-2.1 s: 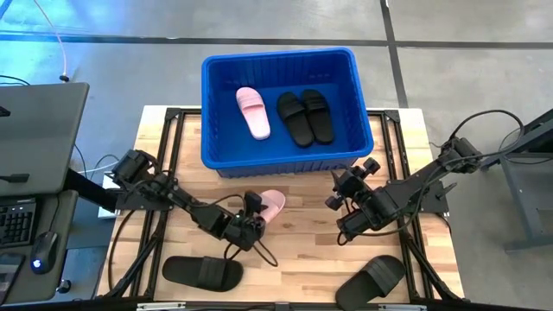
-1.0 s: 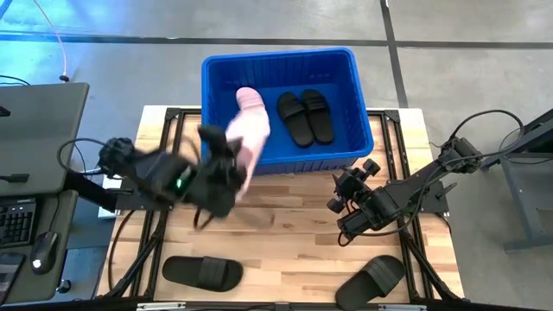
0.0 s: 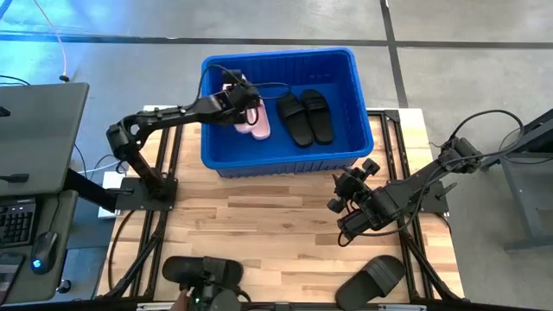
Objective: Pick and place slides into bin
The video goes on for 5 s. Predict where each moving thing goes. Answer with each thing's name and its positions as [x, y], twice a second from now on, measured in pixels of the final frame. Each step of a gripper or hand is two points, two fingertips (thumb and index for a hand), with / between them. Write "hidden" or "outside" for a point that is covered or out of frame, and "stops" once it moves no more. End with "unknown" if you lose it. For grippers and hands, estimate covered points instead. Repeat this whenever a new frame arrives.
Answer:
pink slide sandal: [237, 104] [230, 107] [229, 110] stops
black slide sandal: [202, 273] [202, 273] [202, 273] [202, 273] [202, 273] [202, 273] [202, 273] [202, 273] [206, 273] [222, 266] [225, 266]
human hand: [185, 291]/[192, 289] [168, 290]/[175, 284] [165, 290]/[174, 286] [164, 289]/[173, 287] outside outside outside outside outside outside outside
robot's left gripper: [237, 87]/[237, 87] [228, 91]/[228, 92] [230, 95]/[231, 103] [229, 86]/[230, 100] [233, 100]/[232, 117] [213, 165]/[207, 184] [193, 227]/[189, 244] [195, 248]/[187, 261] [212, 261]/[207, 270] [221, 258]/[221, 258] [230, 256]/[226, 262]
robot's right gripper: [333, 174]/[339, 168] [331, 180]/[336, 173] [328, 185]/[333, 178] [329, 186]/[334, 179] [329, 189]/[335, 182] [326, 196]/[332, 190] [321, 195]/[327, 189] [317, 189]/[323, 183] [313, 203]/[318, 197] [310, 211]/[315, 205] [310, 213]/[315, 207]

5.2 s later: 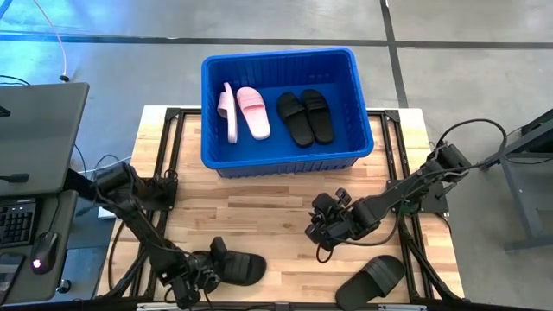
black slide sandal: [226, 267] [239, 260] [276, 225] [311, 159] [319, 138] [313, 135] [313, 142] [316, 148] stops
robot's left gripper: [235, 256]/[231, 263] [245, 257]/[244, 257] [271, 215]/[271, 215] [315, 135]/[315, 135] [322, 117]/[322, 117] [317, 114]/[317, 115] [323, 134]/[322, 136] [326, 129]/[321, 140] [341, 110]/[336, 126] [338, 125]/[333, 139] [337, 124]/[332, 136]
robot's right gripper: [310, 214]/[315, 207] [310, 220]/[315, 214] [310, 238]/[314, 231] [315, 250]/[319, 243] [312, 251]/[316, 244] [315, 259]/[320, 253] [311, 264]/[316, 258] [310, 263]/[315, 257] [303, 272]/[308, 267] [342, 295]/[351, 293] [381, 299]/[390, 298]

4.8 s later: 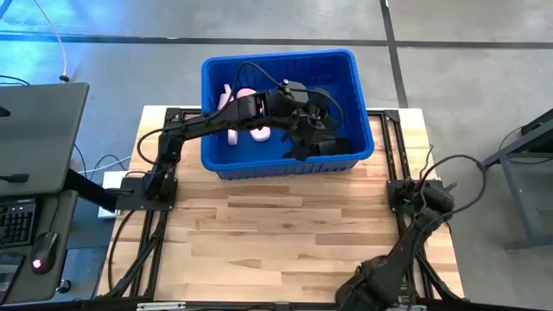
black slide sandal: [371, 282] [371, 282] [369, 281] [365, 280] [334, 224] [303, 168] [272, 112] [256, 121] [255, 133] [252, 140] [247, 146]
human hand: outside outside outside outside outside outside outside [271, 301]/[290, 288] [270, 304]/[289, 298] [269, 307]/[289, 305] outside
robot's left gripper: [338, 125]/[332, 137] [337, 125]/[333, 135] [337, 126]/[332, 137] [329, 124]/[325, 135] [280, 127]/[275, 140] [225, 121]/[222, 137] [217, 119]/[214, 134] [219, 127]/[215, 141] [218, 125]/[215, 139] stops
robot's right gripper: [379, 304]/[389, 304] [382, 290]/[391, 290] [383, 278]/[392, 277] [379, 274]/[379, 274] [317, 259]/[317, 259] [290, 176]/[290, 176] [276, 94]/[276, 94] [247, 98]/[247, 98] [248, 131]/[248, 127] [244, 143]/[242, 129] [245, 136]/[246, 120]

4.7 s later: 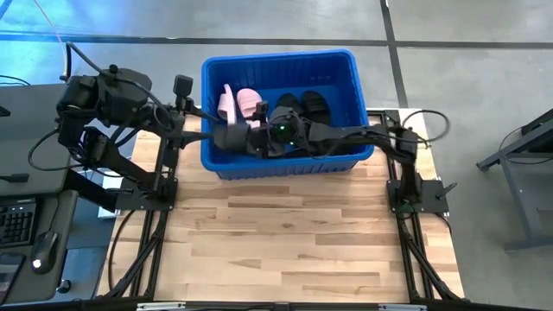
black slide sandal: [248, 141] [246, 149] [237, 137] [247, 130] stops
robot's left gripper: [218, 122]/[215, 135] [217, 122]/[213, 136] [215, 124]/[212, 137] [214, 125]/[211, 138] [188, 127]/[184, 141] [158, 133]/[156, 146] [181, 169]/[178, 180] [173, 159]/[172, 170] [172, 155]/[171, 166] [146, 146]/[145, 157] [195, 169]/[194, 180]
robot's right gripper: [239, 136]/[239, 122] [251, 130]/[255, 114] [254, 109]/[259, 96] [241, 123]/[245, 109] [278, 168]/[278, 150] [312, 190]/[314, 172] [331, 211]/[326, 196] [350, 199]/[345, 185] [354, 197]/[349, 183] [349, 192]/[347, 178] [346, 195]/[345, 181]

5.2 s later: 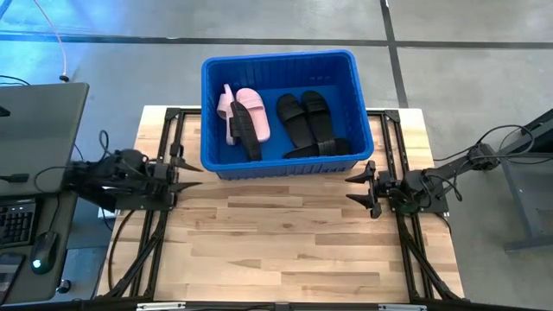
robot's left gripper: [203, 172]/[201, 183] [213, 185]/[211, 196] [217, 183]/[216, 193] stops

